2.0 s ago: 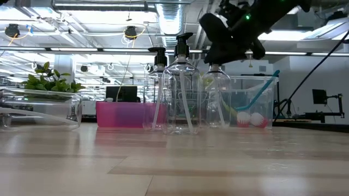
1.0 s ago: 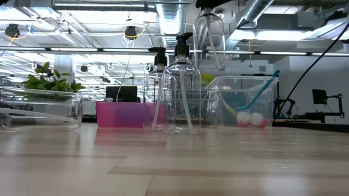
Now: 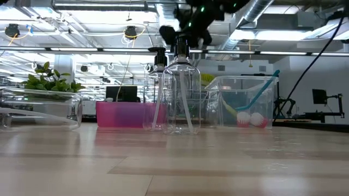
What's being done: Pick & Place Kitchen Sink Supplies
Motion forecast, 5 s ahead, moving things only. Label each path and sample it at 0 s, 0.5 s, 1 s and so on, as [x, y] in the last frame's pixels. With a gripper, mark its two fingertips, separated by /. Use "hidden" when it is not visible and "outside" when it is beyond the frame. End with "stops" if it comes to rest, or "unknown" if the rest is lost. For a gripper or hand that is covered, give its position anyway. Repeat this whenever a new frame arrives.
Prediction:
clear soap bottle with black pump: [185, 76] [180, 88] [178, 96] [179, 99] stops
right gripper: [179, 52]/[184, 53] [176, 65]/[182, 67] [175, 74]/[181, 75] [175, 76]/[182, 78] [174, 76]/[183, 79] [174, 76]/[184, 80] [184, 57]/[194, 61] [197, 33]/[206, 36] [197, 26]/[204, 35] [189, 37]/[201, 44] [180, 41]/[195, 50]

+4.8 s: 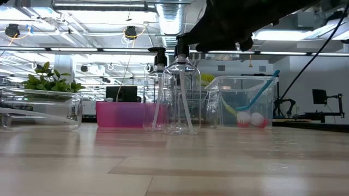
clear soap bottle with black pump: [182, 87] [182, 87] [182, 87] [182, 87] [182, 85] [179, 80] [177, 74] [175, 57] [174, 24] [179, 29] [185, 43]
right gripper: [183, 41]/[196, 50] [177, 40]/[193, 52] [173, 48]/[188, 57] [173, 46]/[184, 54] [173, 43]/[180, 50] [170, 34]/[177, 41] [167, 25]/[173, 32] [165, 19]/[171, 26] outside outside outside

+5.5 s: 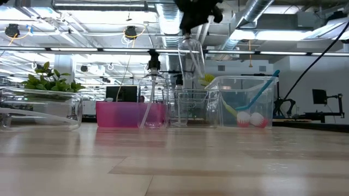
clear soap bottle with black pump: [191, 57] [193, 70] [194, 82] [195, 90] [196, 94] [197, 96] [197, 98] stops
right gripper: [181, 27]/[186, 29] [183, 43]/[189, 44] [186, 59]/[191, 59] [189, 68]/[194, 68] [192, 73]/[197, 73] [192, 75]/[198, 75] [192, 78]/[198, 78] [192, 79]/[198, 79] [191, 78]/[197, 78] [190, 76]/[198, 76] [189, 71]/[198, 69]

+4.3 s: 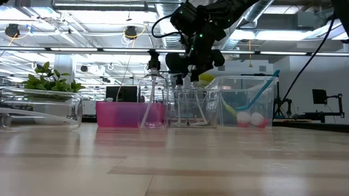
left gripper: outside outside outside outside outside outside outside [96, 1]/[92, 2] [118, 13]/[113, 18] [137, 33]/[132, 38] [149, 55]/[146, 58]
right gripper: [191, 78]/[197, 78] [189, 73]/[198, 72] [188, 67]/[199, 65] [182, 57]/[191, 53] [182, 39]/[187, 39] [174, 31]/[178, 36] [159, 34]/[165, 40] [162, 45]/[166, 49] [174, 34]/[177, 39] [193, 12]/[196, 19] [198, 15]/[201, 22]

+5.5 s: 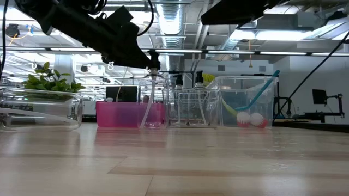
clear soap bottle with black pump: [153, 91] [153, 91] [152, 91] [152, 91] [152, 91] [153, 86] [157, 63] [161, 43] [169, 56] [173, 72] [175, 75]
left gripper: [153, 65]/[149, 66] [157, 61]/[152, 63] [159, 60]/[155, 62] [160, 59]/[155, 61] [160, 57]/[156, 60] [160, 49]/[156, 52] [156, 25]/[152, 28] [154, 8]/[148, 12] [167, 24]/[162, 27] [173, 42]/[168, 45] [174, 46]/[169, 48]

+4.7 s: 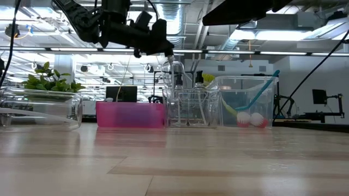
clear soap bottle with black pump: [174, 76] [175, 75] [176, 82] [186, 94] [179, 97] stops
left gripper: [174, 46]/[169, 48] [174, 46]/[170, 48] [176, 54]/[171, 57] [176, 55]/[167, 57] [176, 55]/[166, 57] [175, 50]/[165, 52] [162, 45]/[152, 48] [100, 52]/[94, 51] [37, 59]/[35, 55] [0, 63]/[0, 58] outside
right gripper: [202, 20]/[204, 26] [202, 20]/[204, 26] [201, 24]/[203, 29] [201, 24]/[203, 29] [201, 24]/[203, 29] [200, 26]/[203, 31] [200, 29]/[203, 33] stops

